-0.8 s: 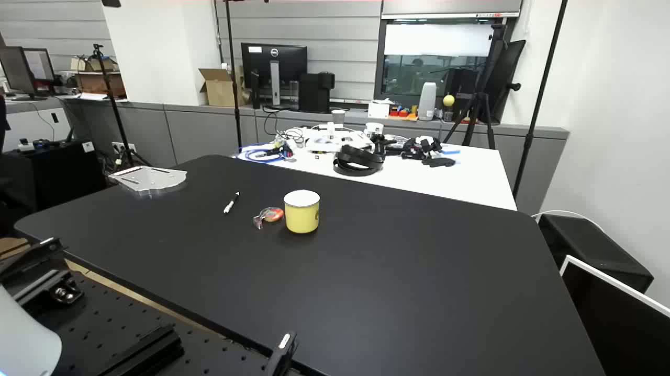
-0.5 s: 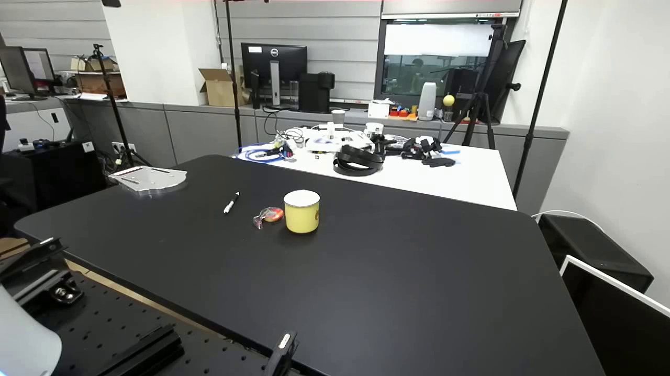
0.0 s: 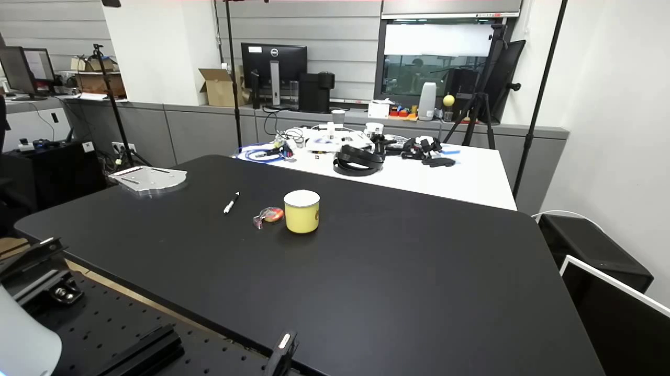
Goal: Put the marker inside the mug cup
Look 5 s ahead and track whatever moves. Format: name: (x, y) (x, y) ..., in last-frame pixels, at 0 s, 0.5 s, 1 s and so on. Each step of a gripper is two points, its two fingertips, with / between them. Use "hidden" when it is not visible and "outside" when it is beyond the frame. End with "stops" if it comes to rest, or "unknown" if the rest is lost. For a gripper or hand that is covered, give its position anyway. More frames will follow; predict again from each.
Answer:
gripper: outside/(116, 4) outside/(121, 7) (216, 31)/(169, 36) (244, 63)/(206, 65) (233, 99)/(199, 99) (236, 132)/(204, 132) (249, 154)/(219, 155) (245, 171)/(217, 172) (245, 183)/(217, 183) (247, 201)/(219, 200) (252, 208)/(225, 208)

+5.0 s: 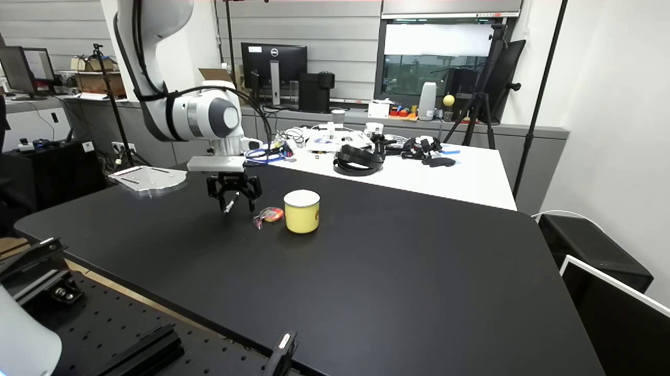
black and white marker: (231, 203) (237, 204) (249, 193) (261, 181) (274, 167) (284, 154) (290, 165) (291, 175) (293, 188) (296, 203) (297, 209)
gripper: (252, 208)/(225, 208) (246, 210)/(233, 210) (245, 210)/(241, 210) (248, 207)/(244, 207) (266, 170)/(262, 170) (270, 147)/(267, 147) (270, 153)/(268, 152) (271, 162)/(270, 160) (273, 175)/(272, 174) (274, 187)/(272, 184) (280, 187)/(271, 178)

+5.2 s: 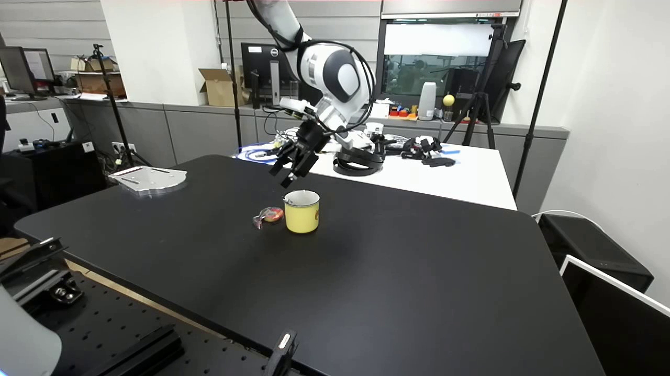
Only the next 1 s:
gripper: (283, 186)/(272, 175) (310, 165)/(293, 156) (322, 133)/(300, 127)

